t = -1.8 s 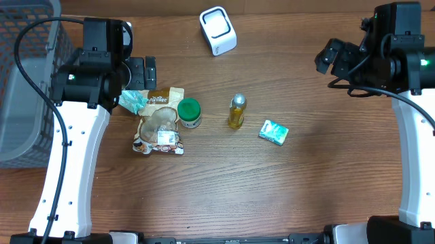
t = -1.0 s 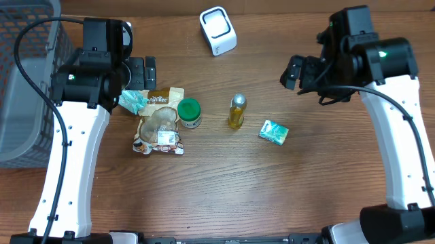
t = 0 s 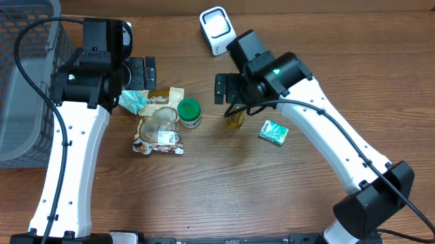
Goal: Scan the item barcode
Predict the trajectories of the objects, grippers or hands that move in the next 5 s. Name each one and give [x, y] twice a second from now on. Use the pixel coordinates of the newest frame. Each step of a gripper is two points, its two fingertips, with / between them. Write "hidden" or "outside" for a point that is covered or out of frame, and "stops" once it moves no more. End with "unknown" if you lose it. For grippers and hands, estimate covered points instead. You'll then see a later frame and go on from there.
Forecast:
yellow liquid bottle with silver cap: [237, 112] [237, 112] [237, 112] [237, 112] [237, 112] [240, 111] [241, 111] [242, 112] [243, 113] [249, 111] [253, 125]
robot's right gripper: [218, 94]/[253, 97] [220, 98]/[254, 102] [222, 97]/[255, 101] [225, 102]/[253, 106] [232, 102]/[249, 105] [232, 104]/[249, 101] [224, 103]/[255, 98] [238, 101]/[254, 100] [239, 104]/[248, 104] [260, 95]/[265, 97] [262, 107]/[263, 109]

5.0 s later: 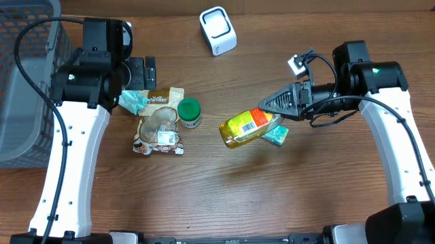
yellow liquid bottle with silver cap: [253, 125] [252, 128] [251, 130] [255, 123] [260, 100] [264, 34] [265, 24] [252, 21] [226, 17] [238, 18] [271, 18]
robot's right gripper: [262, 107]/[263, 109] [263, 110]/[263, 112] [261, 111]/[260, 112] [262, 106]/[265, 104] [266, 81]/[272, 81] [274, 12]/[286, 9] [261, 19]/[271, 13] [241, 15]/[250, 7] [209, 21]/[215, 14] [221, 17]/[227, 11] [262, 13]/[272, 8]

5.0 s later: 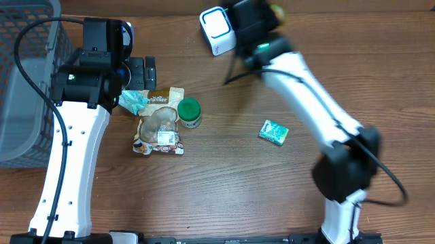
yellow liquid bottle with silver cap: [271, 18] [332, 69] [349, 94] [344, 96] [343, 97] [343, 96] [343, 96] [343, 96] [343, 96] [343, 96] hidden
teal tissue pack: [273, 132] [273, 132] [273, 132] [273, 132] [273, 132] [273, 132] [272, 132] [270, 131] [262, 127] stops
robot's right gripper: [262, 13]/[272, 8] [332, 54]/[343, 55] [352, 76]/[362, 79] [345, 80]/[356, 84] [339, 79]/[362, 87] [309, 85]/[316, 87] [292, 131]/[295, 133] [284, 142]/[289, 145] [255, 143]/[262, 145] [253, 108]/[277, 113] [273, 113]/[279, 115]

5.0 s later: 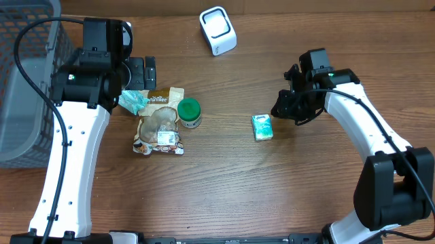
teal tissue pack: [262, 127] [262, 127] [262, 127] [262, 128] [260, 128] [260, 128] [260, 128] [261, 129] [255, 123] [253, 122] [246, 122]
robot's right gripper: [273, 113]/[279, 115] [266, 123]/[275, 125] [264, 125]/[273, 126] [262, 128]/[270, 130] [261, 127]/[267, 128] [263, 127]/[270, 128] [264, 125]/[269, 126] [266, 131]/[267, 131] [259, 121]/[262, 122] [257, 123]/[262, 126] [252, 125]/[252, 125]

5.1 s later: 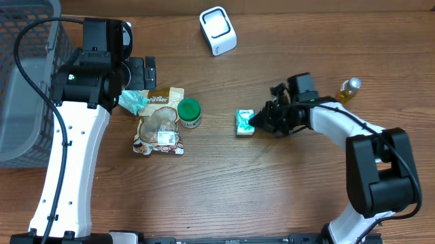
teal tissue pack: [245, 122] [256, 110] [265, 104] [266, 107] [263, 109] [261, 108] [262, 88] [264, 63] [257, 41] [237, 24] [226, 21]
robot's right gripper: [251, 122]/[251, 122] [262, 110]/[262, 110] [274, 107]/[274, 107] [275, 109]/[275, 109] [271, 111]/[271, 111] [271, 111]/[271, 111] [265, 114]/[265, 114] [270, 89]/[270, 89] [262, 35]/[262, 35] [240, 22]/[240, 22] [232, 23]/[232, 23]

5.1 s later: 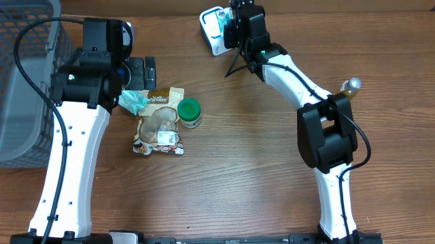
teal tissue pack: [225, 22] [238, 25] [282, 88] [322, 130] [322, 131] [322, 131] [322, 131] [322, 131] [322, 131] hidden hidden
green-lidded jar: [190, 113] [190, 113] [190, 113] [190, 113] [190, 113] [190, 113] [190, 113] hidden hidden hidden [242, 110]
robot's right gripper: [231, 22]/[231, 22] [242, 26]/[242, 26] [292, 86]/[292, 86] [319, 109]/[320, 109] [277, 97]/[300, 104] [208, 94]/[235, 99] [181, 96]/[214, 94] [174, 110]/[204, 105] [183, 110]/[207, 106] [215, 104]/[235, 103] [230, 110]/[259, 112]

